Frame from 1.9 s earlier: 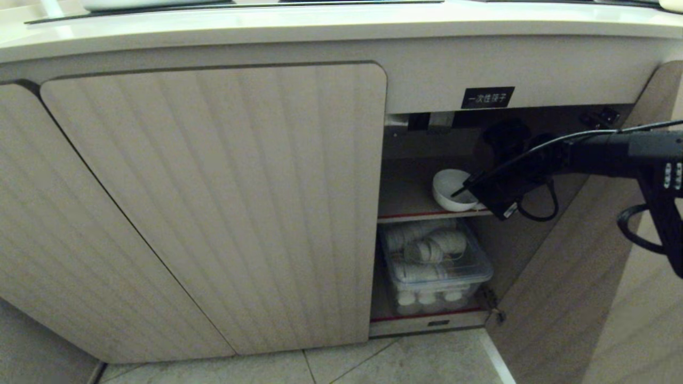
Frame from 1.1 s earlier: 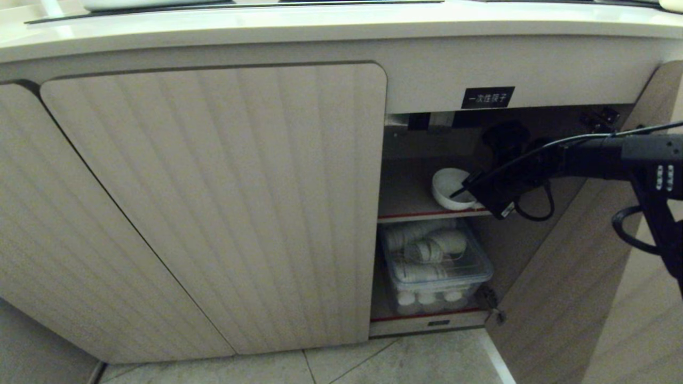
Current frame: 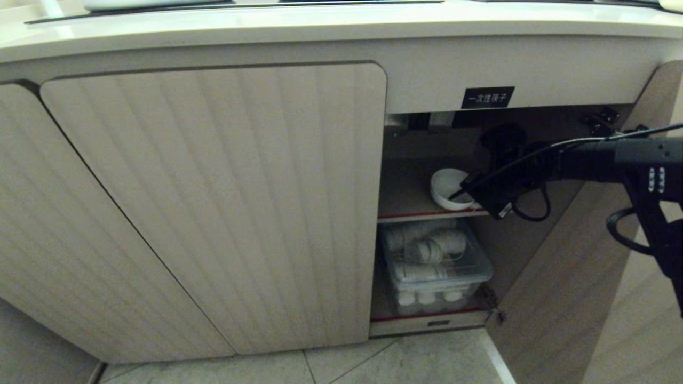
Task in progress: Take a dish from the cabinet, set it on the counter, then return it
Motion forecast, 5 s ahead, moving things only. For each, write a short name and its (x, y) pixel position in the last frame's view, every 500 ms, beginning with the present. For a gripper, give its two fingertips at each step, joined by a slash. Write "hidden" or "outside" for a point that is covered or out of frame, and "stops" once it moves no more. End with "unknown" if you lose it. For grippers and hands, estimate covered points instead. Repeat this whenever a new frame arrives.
robot's right gripper: (467, 201)/(470, 204) (467, 200)/(471, 203) (467, 200)/(470, 202) (466, 198)/(469, 201) (466, 196)/(469, 198) (466, 196)/(469, 199) (467, 198)/(470, 200) (467, 199)/(470, 202) (466, 200)/(469, 202) (459, 192)/(476, 206) (456, 186)/(483, 205)

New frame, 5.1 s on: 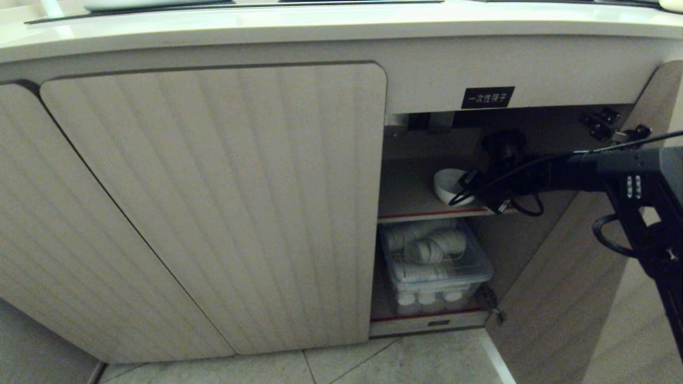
robot's right gripper: (457, 185)/(484, 205) (459, 174)/(492, 191) (454, 165)/(490, 177) (453, 155)/(492, 160) (456, 156)/(486, 158) (470, 157)/(472, 157) (471, 157)/(473, 157) (474, 156)/(476, 156) (479, 162)/(481, 162) (481, 167)/(483, 167) (494, 181)/(496, 181)

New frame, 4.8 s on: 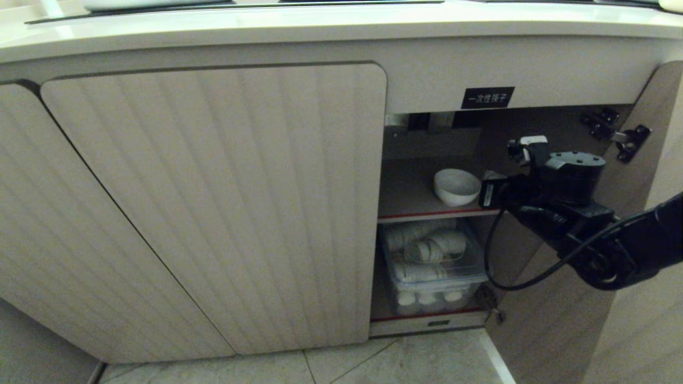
robot's right gripper: (488, 176)/(489, 176) (507, 193)/(509, 193) (532, 207)/(535, 207) (566, 247)/(568, 246) (594, 278)/(597, 278) (605, 304)/(608, 303) (633, 316)/(635, 315) (660, 359)/(663, 359) outside outside outside

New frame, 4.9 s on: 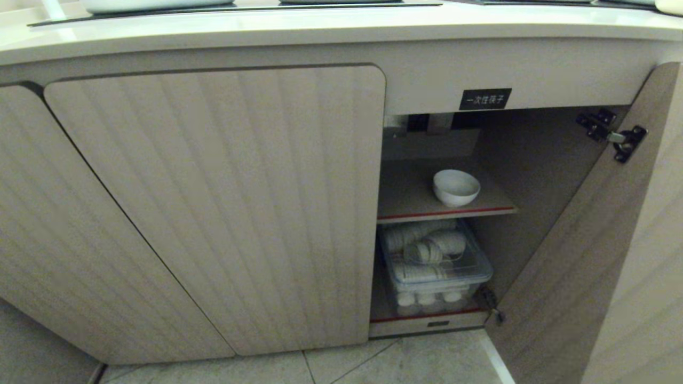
white bowl: (457, 188) (457, 188) (457, 188) (457, 187) (454, 180) (448, 167) (444, 155) (443, 151) (443, 151) (443, 151) (437, 152)
beige ribbed cabinet door: (617, 267) (617, 267) (617, 267) (616, 266) (611, 254) (601, 236) (592, 220) (589, 215) stops

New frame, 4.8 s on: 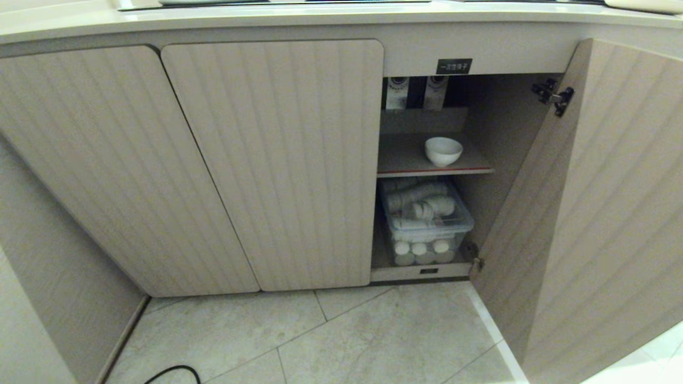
white bowl: (443, 151) (428, 153) (413, 154) (401, 155) (394, 156) stops
beige ribbed cabinet door: (589, 215) (580, 215) (571, 214) (563, 213) stops

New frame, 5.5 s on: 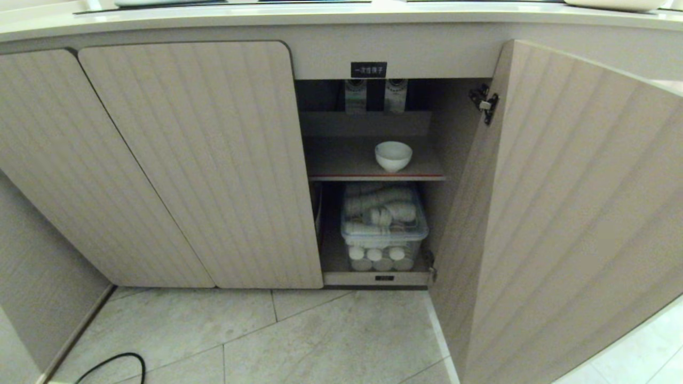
robot's right gripper: outside outside outside outside outside outside outside outside (680, 268)/(681, 268) (666, 255)/(667, 255) (644, 233)/(645, 234)

